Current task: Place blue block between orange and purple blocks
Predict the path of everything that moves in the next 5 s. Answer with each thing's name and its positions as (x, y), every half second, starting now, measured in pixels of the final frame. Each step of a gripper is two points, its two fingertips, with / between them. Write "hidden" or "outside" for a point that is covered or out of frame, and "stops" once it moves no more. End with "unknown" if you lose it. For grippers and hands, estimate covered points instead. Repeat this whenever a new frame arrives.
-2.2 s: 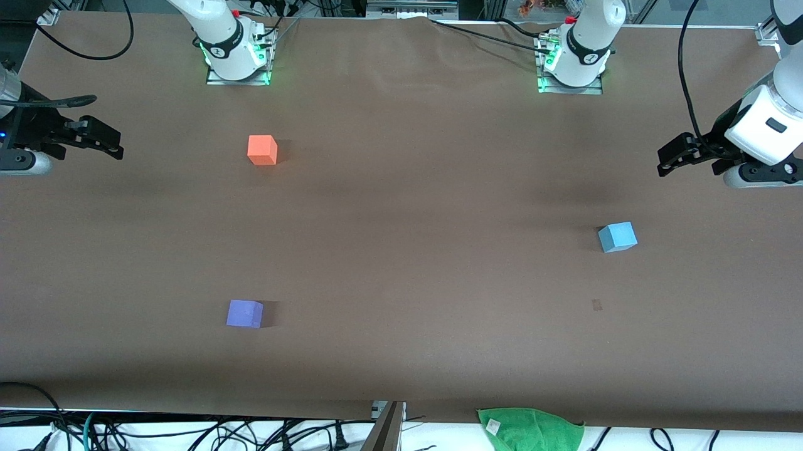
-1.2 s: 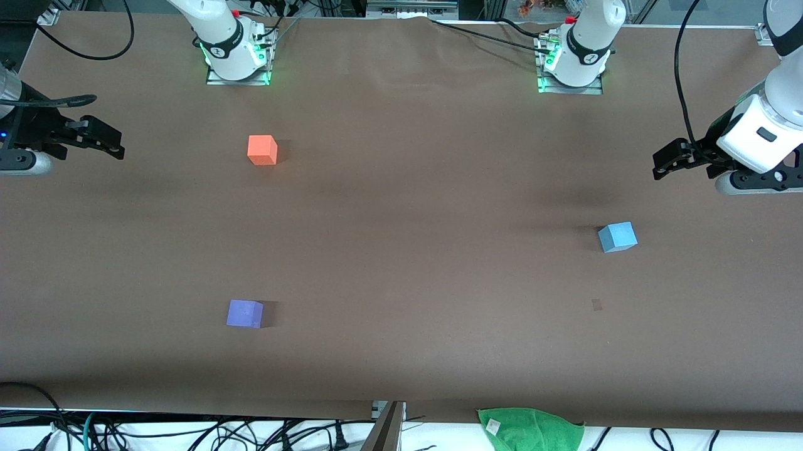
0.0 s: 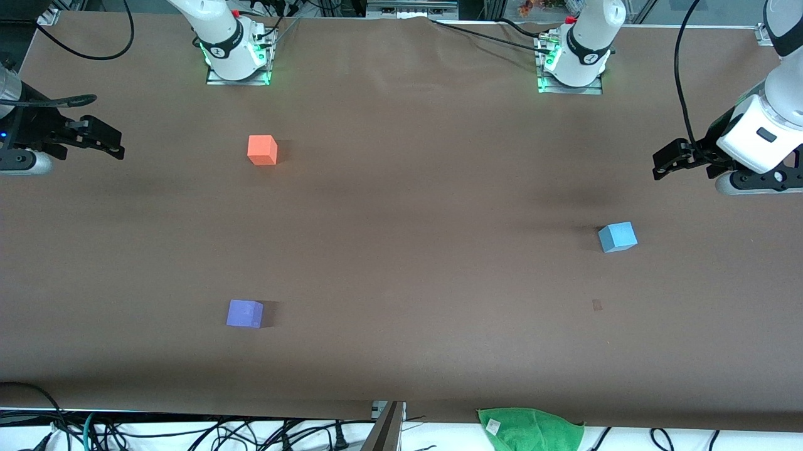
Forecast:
light blue block: (617, 237) (617, 237) (617, 237) (617, 237) (617, 237) (617, 237) (604, 236) (585, 235) (490, 214) hidden (376, 194)
robot's left gripper: (657, 175)/(706, 173) (654, 172)/(703, 170) (653, 176)/(700, 173) (637, 214)/(675, 209) (617, 236)/(649, 229) (609, 240)/(640, 234) (605, 242)/(628, 238) (594, 241)/(615, 240) (477, 217)/(499, 215) (386, 188)/(407, 185) (365, 190)/(384, 185)

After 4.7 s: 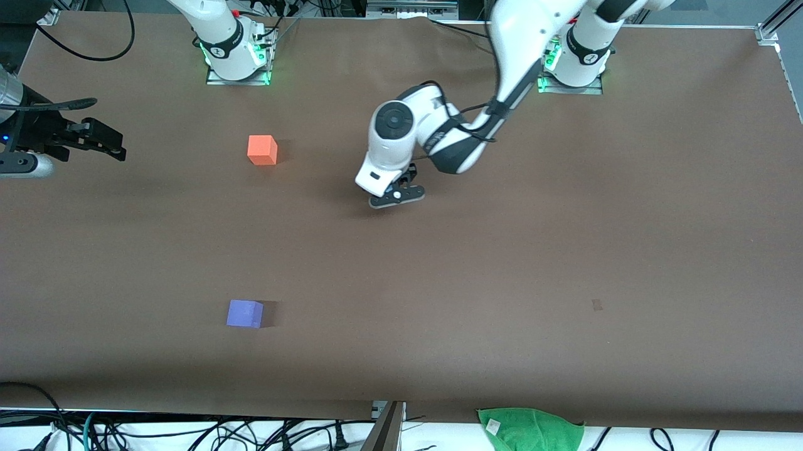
robot's left gripper: (374, 188)/(394, 184) (364, 196)/(390, 190) (367, 210)/(400, 203) (442, 228)/(482, 220) (588, 148)/(641, 142) (677, 140)/(728, 135) (670, 164)/(717, 160) (666, 163)/(713, 160) (678, 159)/(727, 156) (691, 160)/(741, 156) (690, 162)/(740, 159)
robot's right gripper: (70, 157)/(122, 156) (74, 160)/(126, 159) (80, 163)/(130, 162) (98, 174)/(146, 172) (200, 192)/(243, 180) (288, 193)/(326, 178) (345, 190)/(379, 175) (355, 198)/(386, 183) (354, 197)/(385, 184) (359, 190)/(389, 179) (362, 187)/(392, 175)

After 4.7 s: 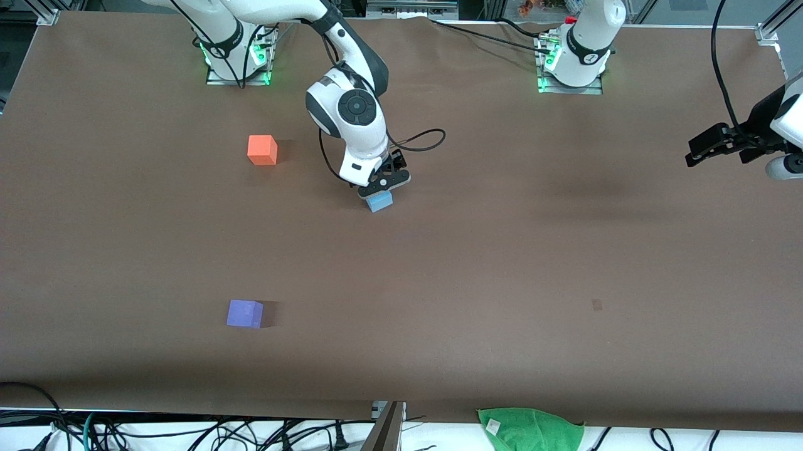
light blue block: (376, 194) (376, 194) (376, 194) (376, 194) (376, 194) (367, 200) (348, 211) (281, 229) (257, 230) stops
robot's right gripper: (363, 186)/(394, 174) (361, 189)/(391, 177) (362, 190)/(392, 178) (362, 192)/(392, 179) (362, 195)/(391, 181) (365, 198)/(391, 186) (346, 210)/(366, 204) (264, 229)/(286, 229) (243, 228)/(264, 230) stops

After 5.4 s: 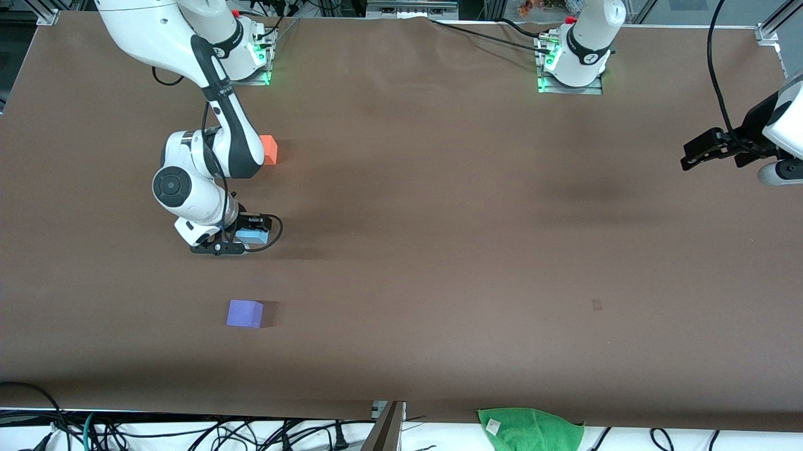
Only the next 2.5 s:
robot's right gripper: (237, 228)/(264, 229) (202, 232)/(240, 232) (158, 217)/(202, 215) (117, 175)/(164, 170) (72, 147)/(125, 143) (74, 142)/(126, 139)

